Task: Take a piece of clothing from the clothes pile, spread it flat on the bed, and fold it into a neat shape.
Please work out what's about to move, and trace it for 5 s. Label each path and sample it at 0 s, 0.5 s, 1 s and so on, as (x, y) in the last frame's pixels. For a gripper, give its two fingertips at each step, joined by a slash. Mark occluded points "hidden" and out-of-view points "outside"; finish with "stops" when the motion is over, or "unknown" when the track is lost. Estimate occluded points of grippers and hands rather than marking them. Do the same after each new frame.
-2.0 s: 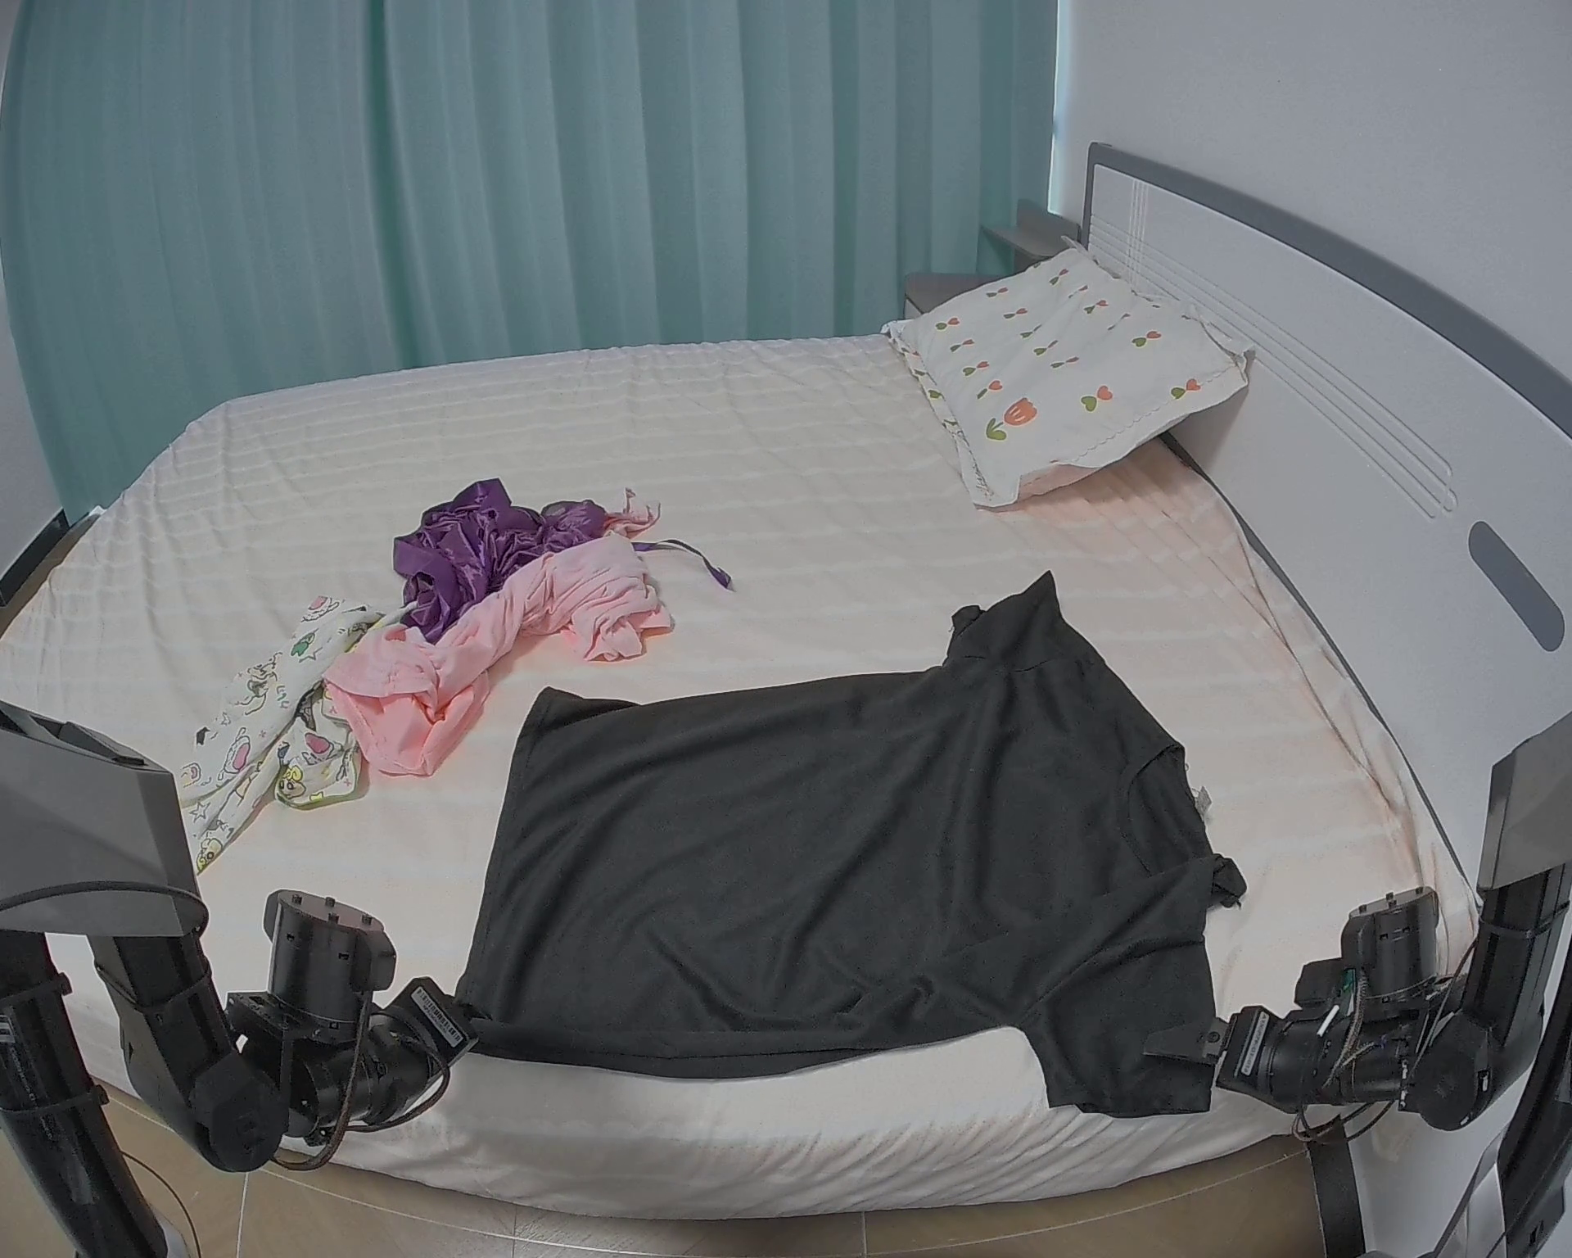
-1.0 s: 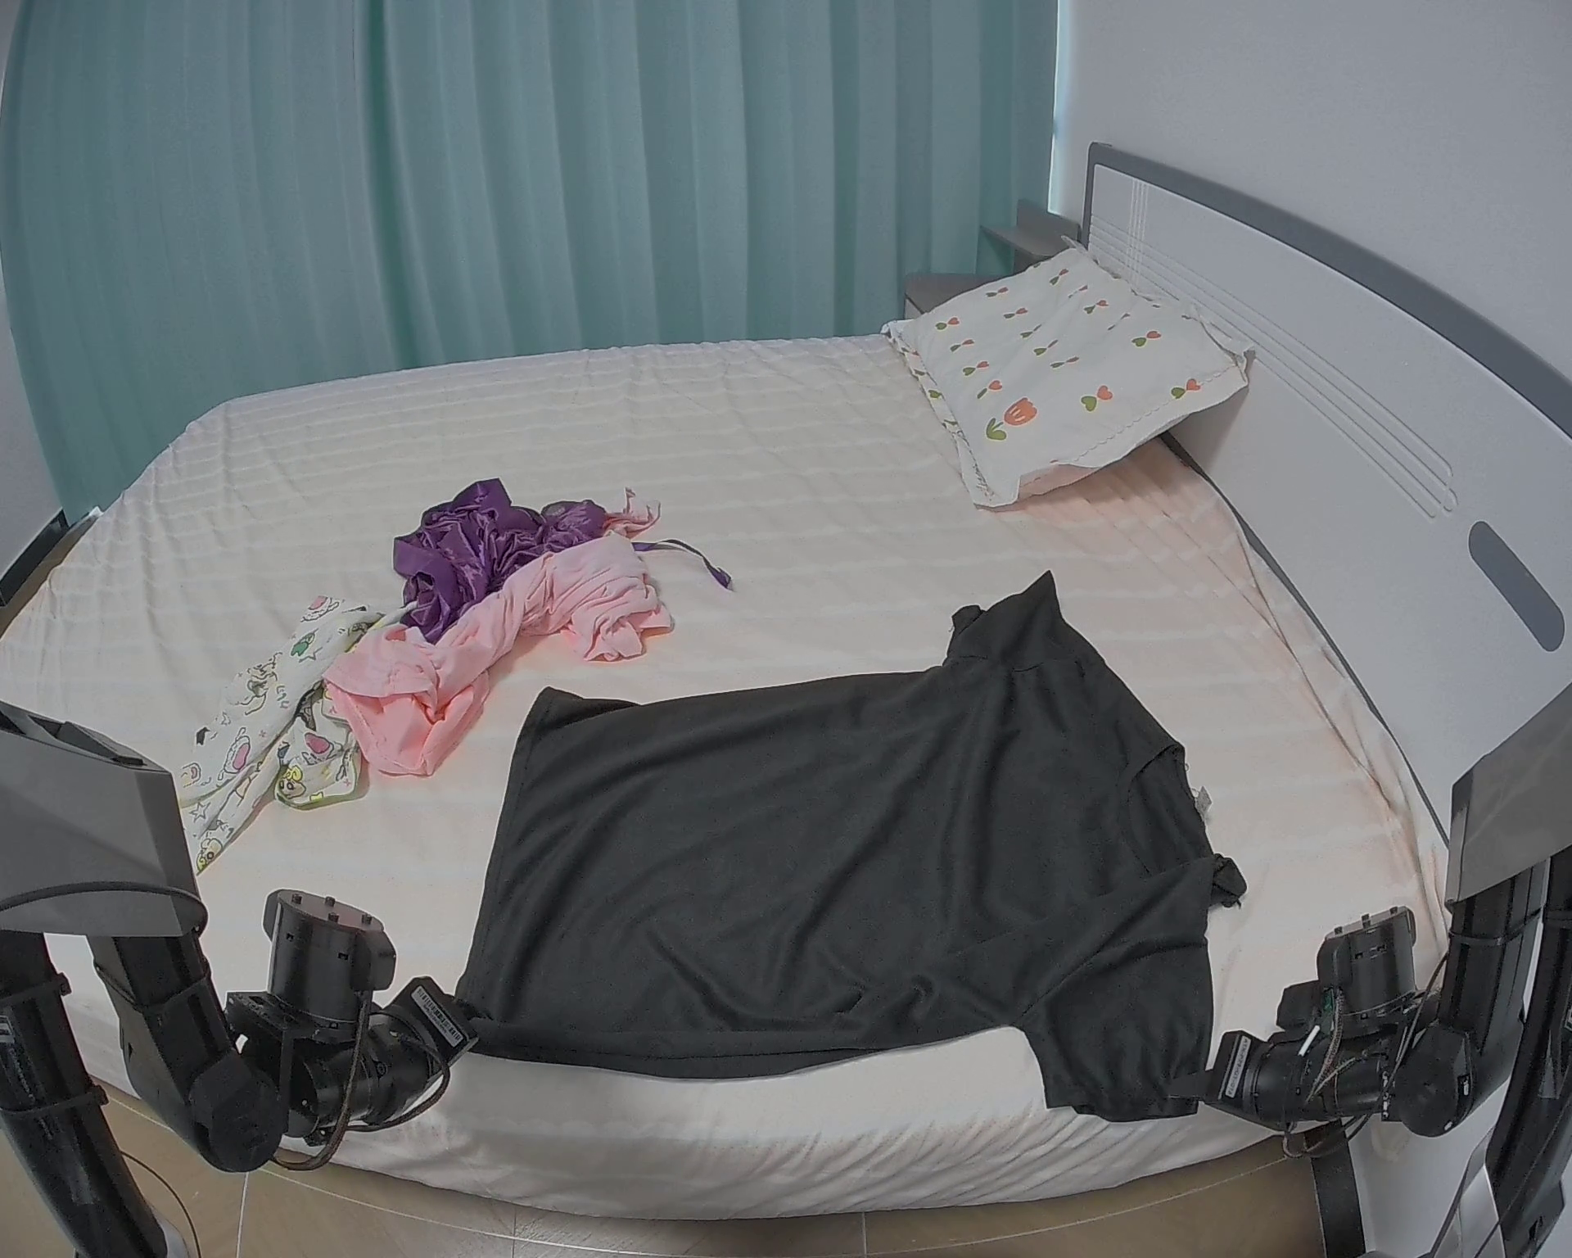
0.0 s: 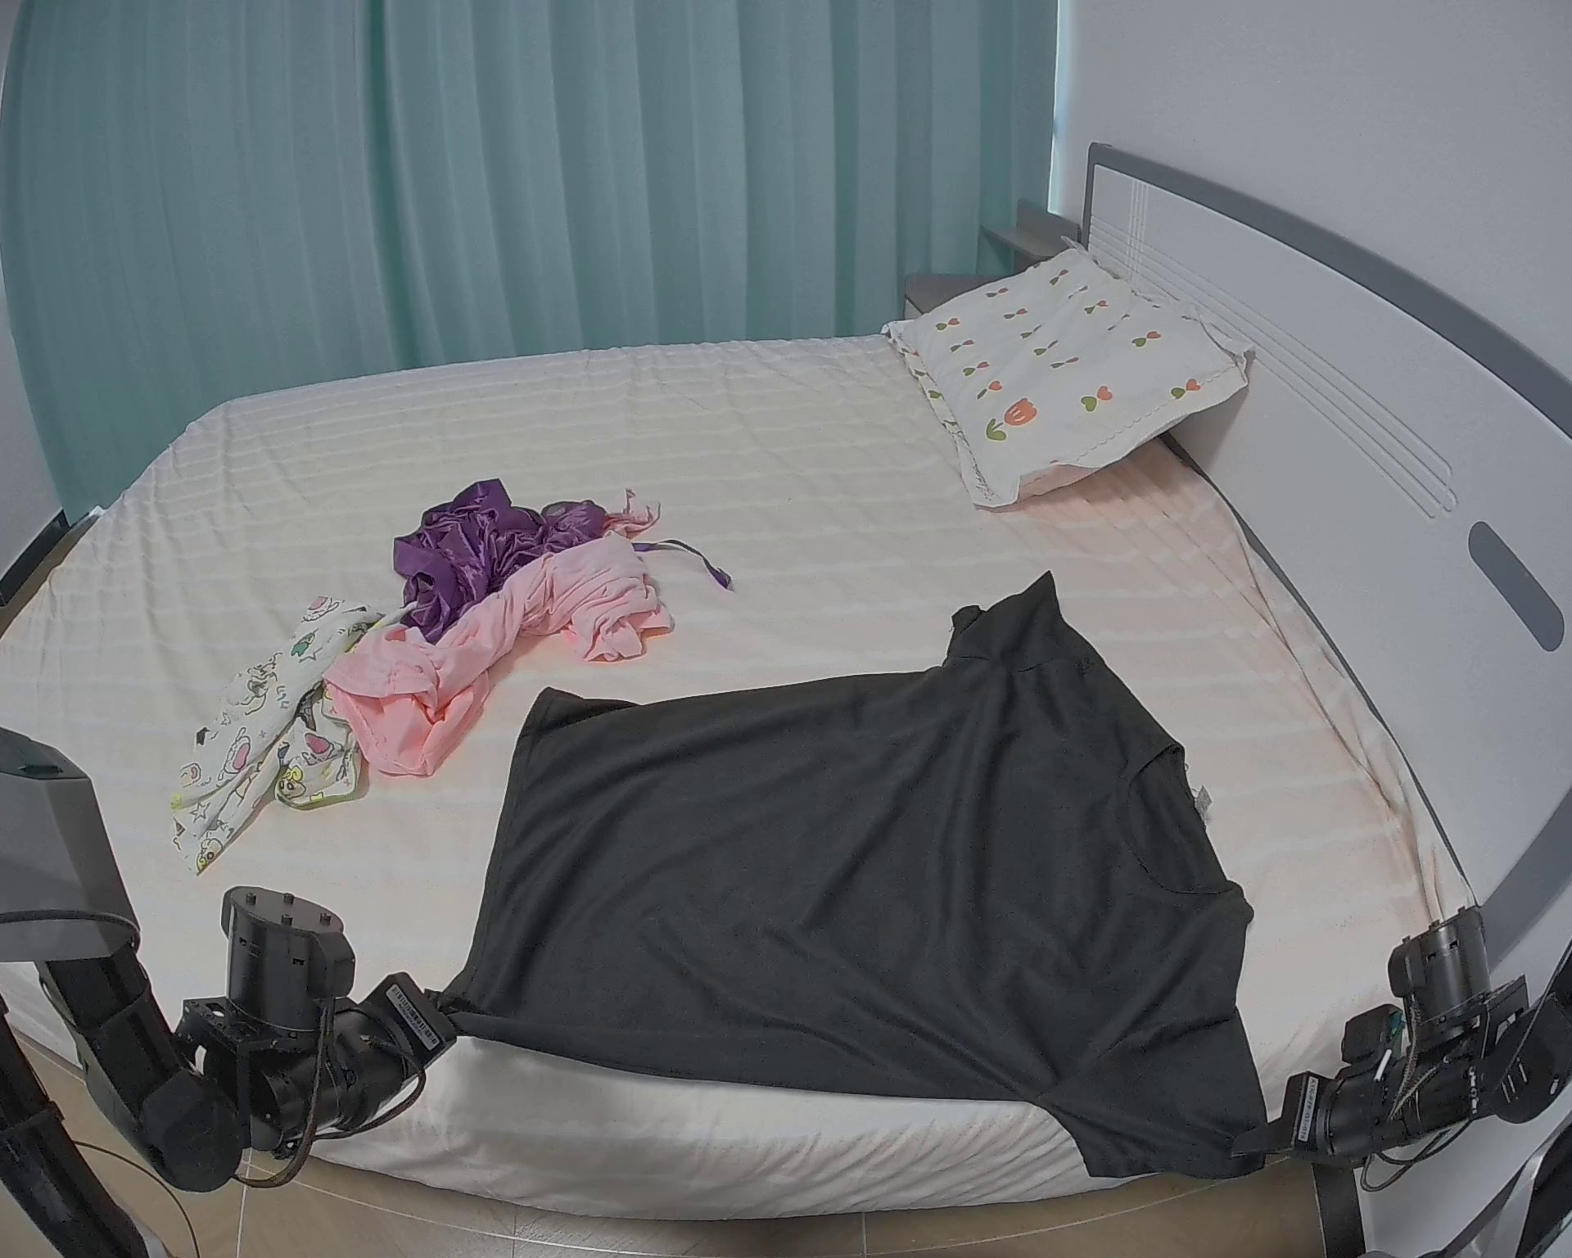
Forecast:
black T-shirt: (892, 889) (885, 893) (878, 897) (872, 897) (867, 892) (870, 863) (872, 844) stops
robot's left gripper: (444, 1027)/(448, 1023) (434, 1066)/(439, 1063) (422, 1116)/(428, 1113) (422, 1134)/(427, 1131) (427, 1074)/(432, 1070) (406, 995)/(411, 990) (423, 971)/(427, 966) (435, 970)/(439, 965) (439, 944)/(443, 939) (460, 916)/(464, 911) (487, 898)/(490, 893)
robot's right gripper: (1237, 1143)/(1241, 1144) (1248, 1164)/(1252, 1164) (1253, 1146)/(1258, 1147) (1259, 1140)/(1263, 1140) (1266, 1033)/(1270, 1034) (1284, 869)/(1287, 871) (1271, 814)/(1275, 816) (1292, 797)/(1296, 800) (1279, 777)/(1283, 780) (1238, 732)/(1242, 735) (1196, 720)/(1199, 723)

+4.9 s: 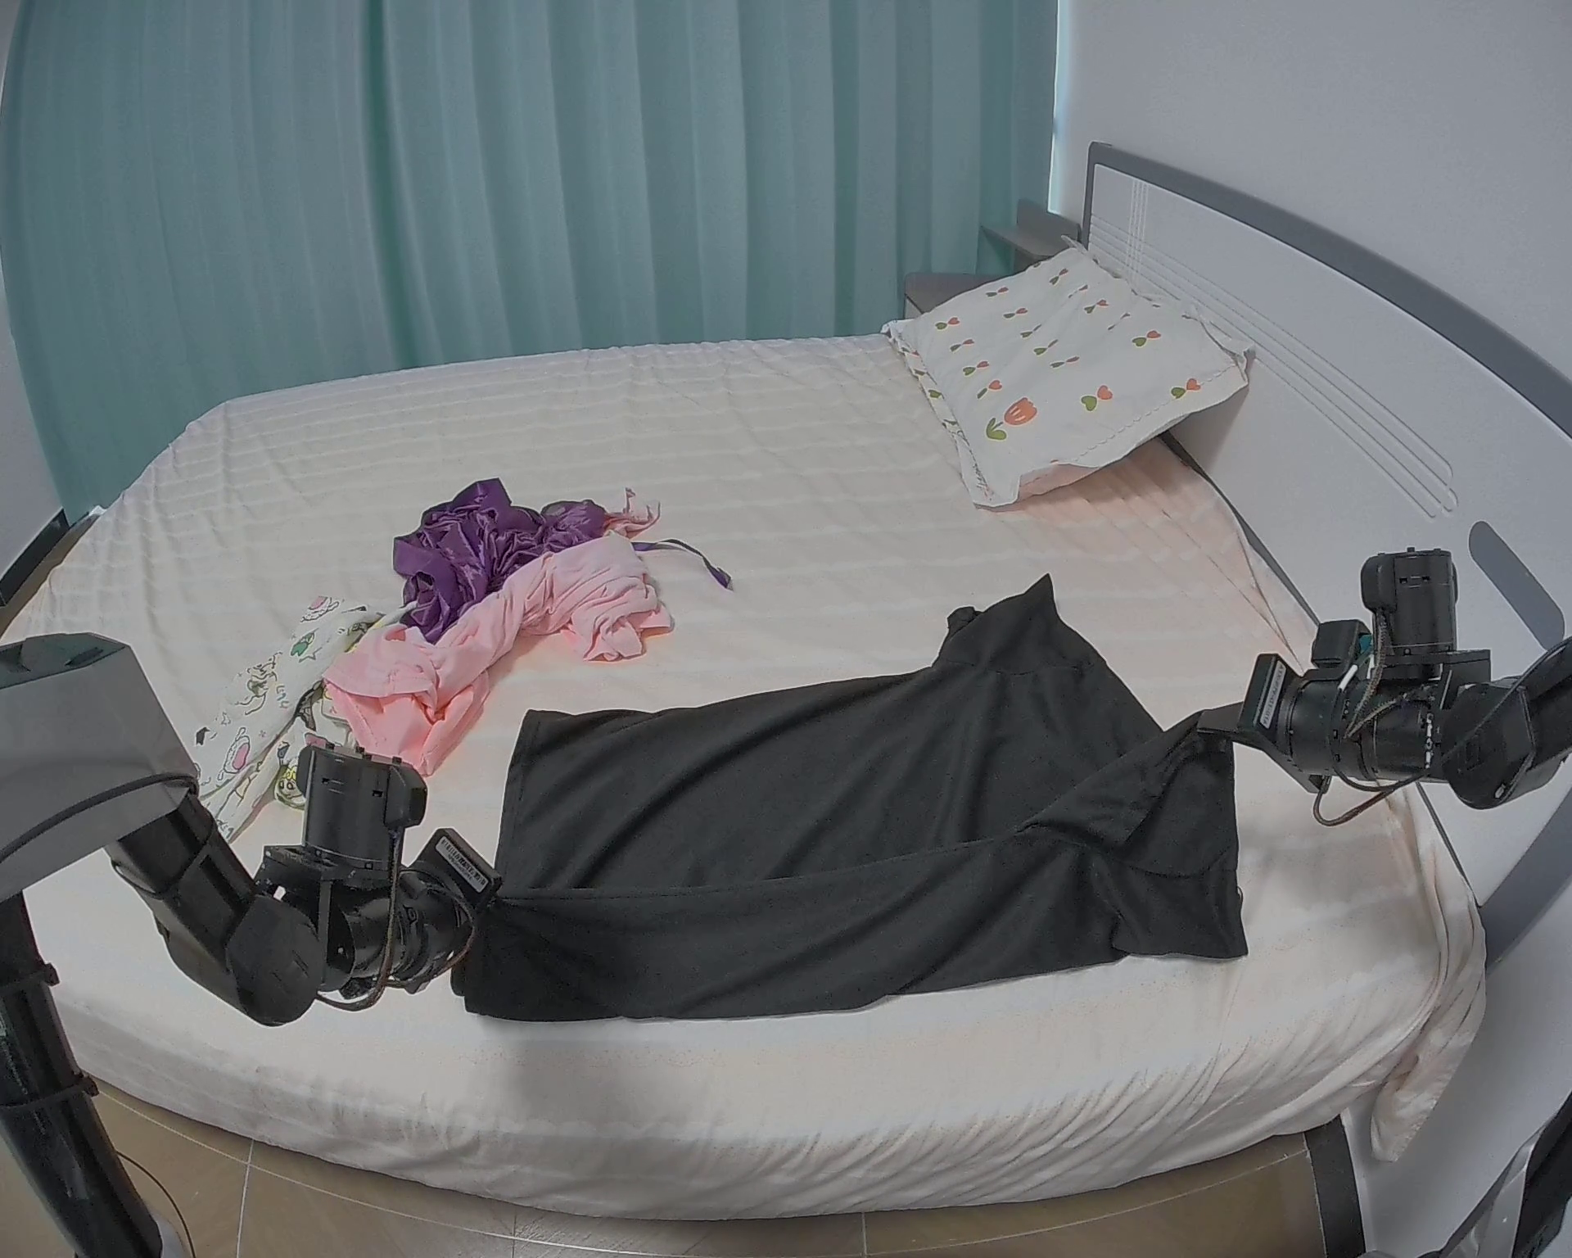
black T-shirt: (867, 835) (866, 834) (865, 833) (865, 834) (866, 836) (867, 843) (868, 866) (869, 890) (869, 904) stops
robot's left gripper: (485, 901)/(489, 896) (495, 890)/(498, 885) (461, 924)/(518, 833) (435, 947)/(492, 853) (429, 979)/(488, 885) (438, 975)/(495, 878) (438, 971)/(494, 871) (432, 956)/(504, 872) (476, 983)/(565, 937) (458, 989)/(548, 944) (454, 990)/(542, 945)
robot's right gripper: (1203, 720)/(1207, 723) (1173, 711)/(1177, 714) (1172, 742)/(1176, 745) (1205, 823)/(1209, 827) (1178, 881)/(1238, 920) (1180, 832)/(1250, 885) (1192, 838)/(1259, 893) (1192, 844)/(1259, 898) (1186, 862)/(1254, 914) (1185, 869)/(1253, 919) (1180, 875)/(1248, 924)

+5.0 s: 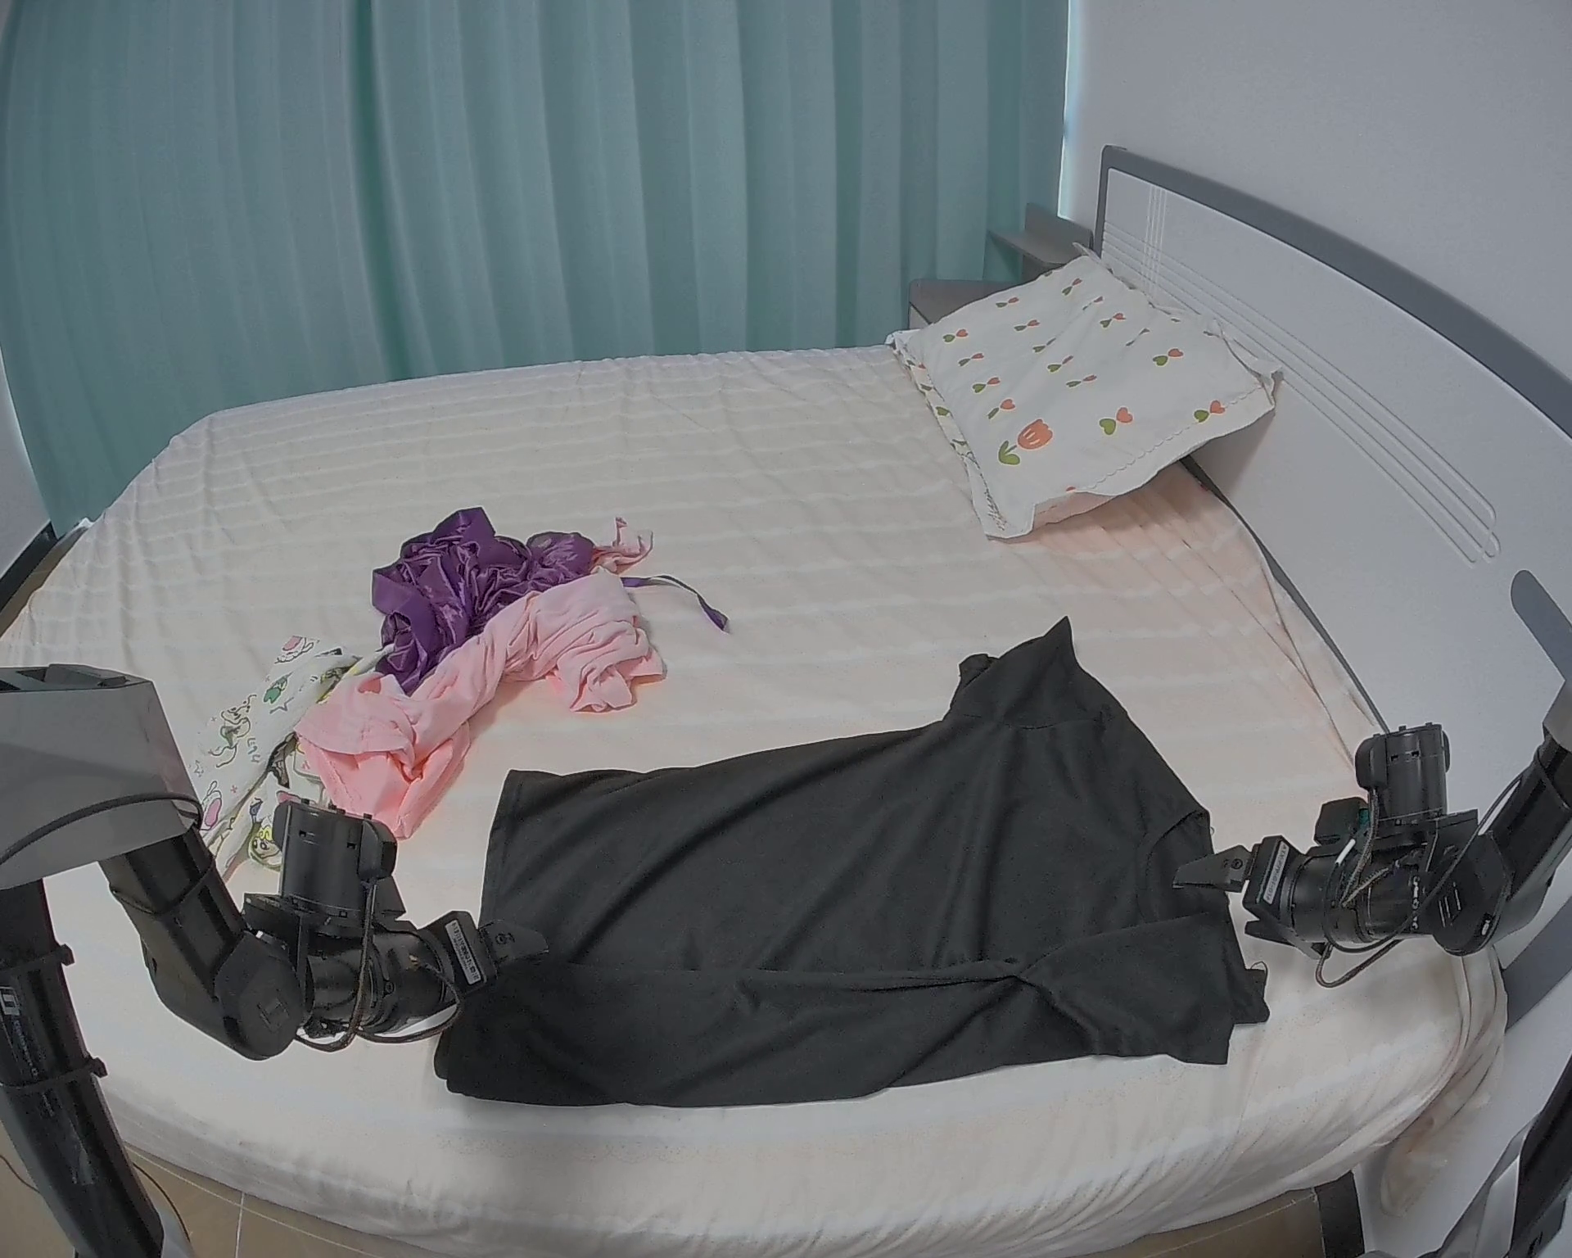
robot's left gripper: (454, 990)/(542, 945) (488, 970)/(493, 967) (482, 969)/(487, 966) (483, 971)/(487, 968) (483, 971)/(488, 968) (483, 971)/(488, 969) (482, 969)/(487, 966) (475, 972)/(480, 969) (468, 964)/(472, 960) (462, 960)/(466, 957) (463, 951)/(467, 947)
robot's right gripper: (1180, 875)/(1248, 924) (1175, 861)/(1241, 908) (1158, 891)/(1222, 921) (1165, 867)/(1223, 894) (1157, 886)/(1214, 913) (1178, 904)/(1210, 921) (1200, 907)/(1203, 908) (1208, 844)/(1210, 847) (1205, 839)/(1207, 842) stops

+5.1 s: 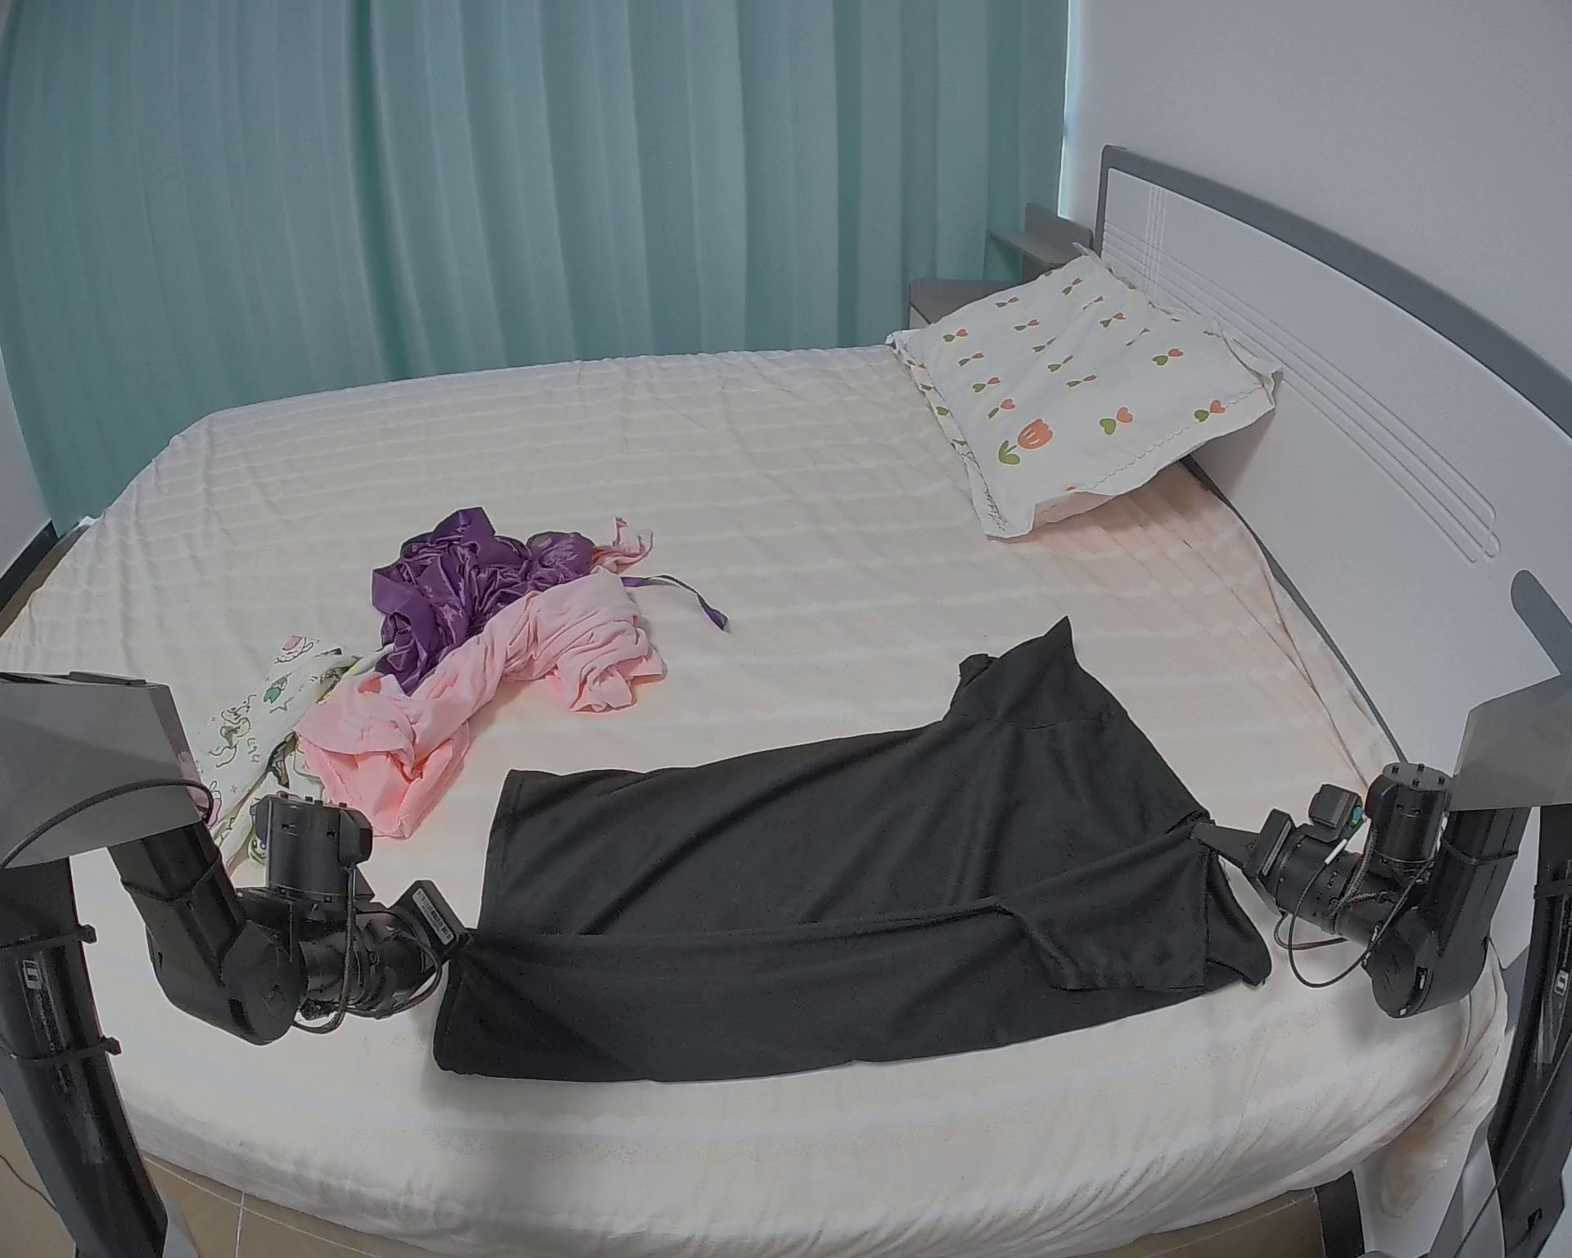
black T-shirt: (867, 889) (869, 887) (869, 887) (868, 884) (867, 880) (863, 840) stops
robot's left gripper: (464, 942)/(468, 939) (464, 920)/(467, 916) (469, 925)/(473, 921) (444, 956)/(507, 888) (428, 926)/(489, 852) (435, 933)/(495, 857) (448, 942)/(503, 862) stops
robot's right gripper: (1201, 828)/(1203, 831) (1206, 828)/(1208, 831) (1205, 828)/(1207, 830) (1186, 799)/(1223, 846) (1215, 756)/(1262, 812) (1184, 805)/(1228, 884) (1141, 836)/(1188, 917) (1126, 836)/(1175, 915) (1130, 845)/(1174, 914) (1162, 898)/(1165, 903) (1178, 898)/(1181, 903)

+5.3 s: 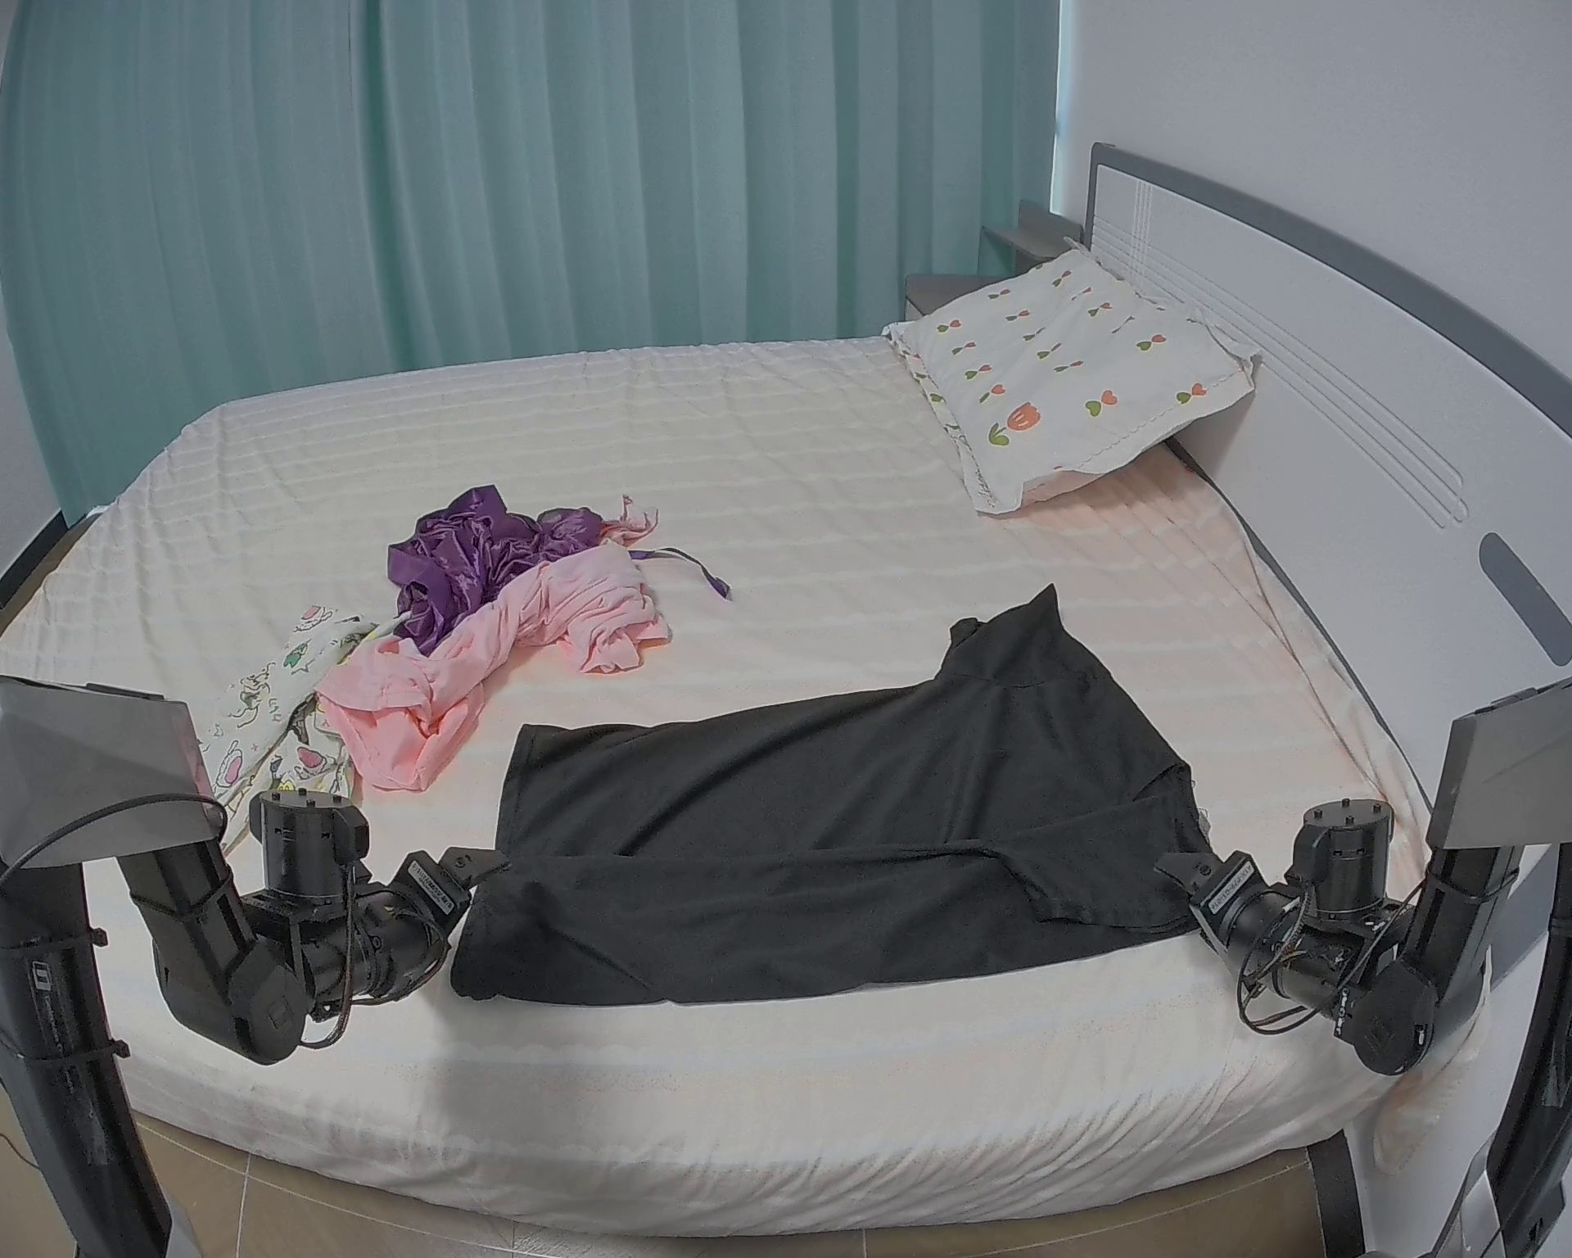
black T-shirt: (862, 828) (865, 862) (868, 890) (871, 911) (874, 939) stops
robot's left gripper: (449, 942)/(505, 862) (434, 919)/(486, 833) (430, 903)/(481, 815) (429, 900)/(481, 813) (432, 900)/(484, 813) (440, 875)/(503, 802) (465, 861)/(539, 807) (490, 813)/(498, 807) (460, 803)/(465, 800) (458, 830)/(537, 781) (484, 852)/(552, 820)
robot's right gripper: (1165, 863)/(1204, 926) (1206, 813)/(1247, 896) (1214, 801)/(1257, 882) (1213, 801)/(1256, 882) (1207, 806)/(1251, 886) (1203, 813)/(1247, 892) (1198, 819)/(1244, 897) (1196, 821)/(1241, 899) (1186, 814)/(1236, 889) (1179, 824)/(1229, 898) (1175, 827)/(1226, 899)

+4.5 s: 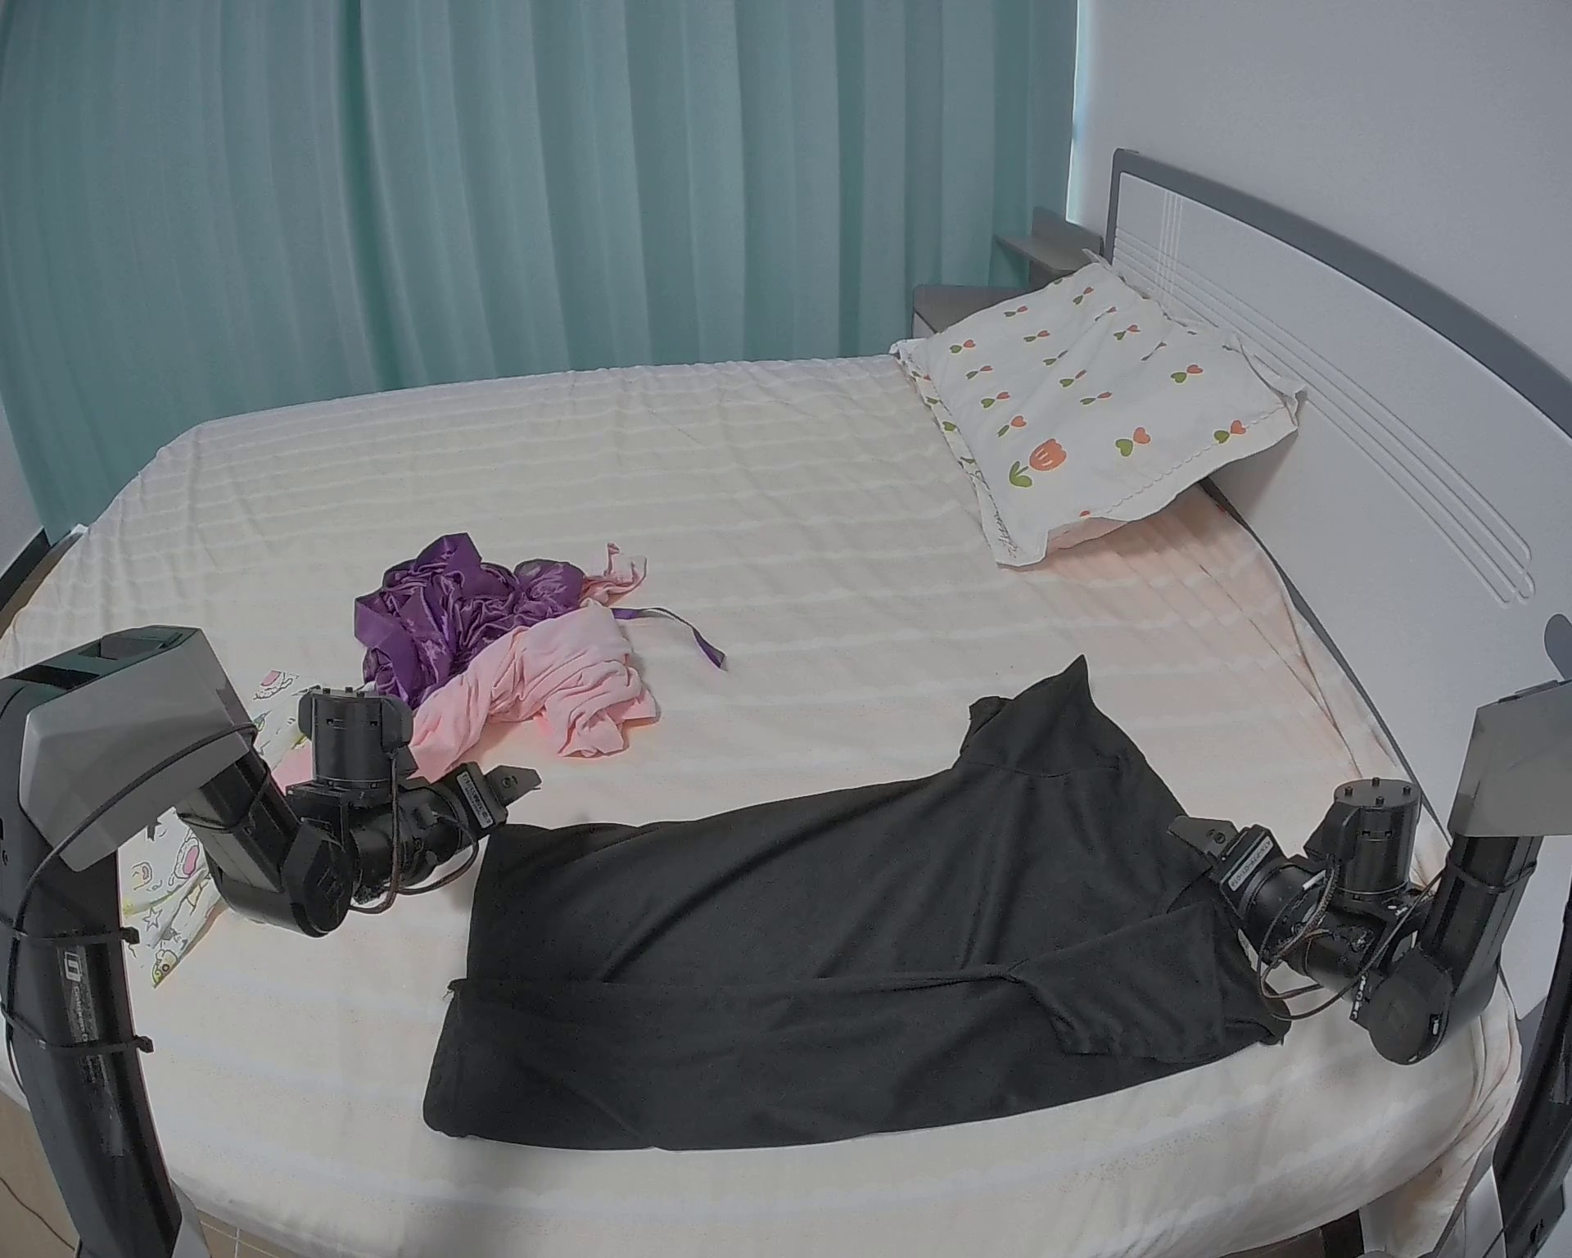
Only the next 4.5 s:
black T-shirt: (875, 946) (875, 946) (868, 943) (862, 941) (862, 941) (862, 941) (862, 940) (861, 935) (859, 923) (857, 914)
robot's left gripper: (458, 830)/(537, 781) (484, 852)/(552, 820) (482, 813)/(487, 810) (472, 807)/(477, 804) (478, 809)/(483, 806) (480, 802)/(485, 799) (481, 793)/(485, 790) (478, 790)/(483, 787) (453, 775)/(458, 771) (442, 771)/(447, 767)
robot's right gripper: (1179, 824)/(1229, 898) (1175, 827)/(1226, 899) (1174, 828)/(1225, 900) (1133, 794)/(1195, 848) (1095, 725)/(1164, 756) (1074, 711)/(1143, 732) (1073, 719)/(1130, 737) (1116, 723)/(1120, 724) (1162, 682)/(1166, 684) (1190, 669)/(1194, 671)

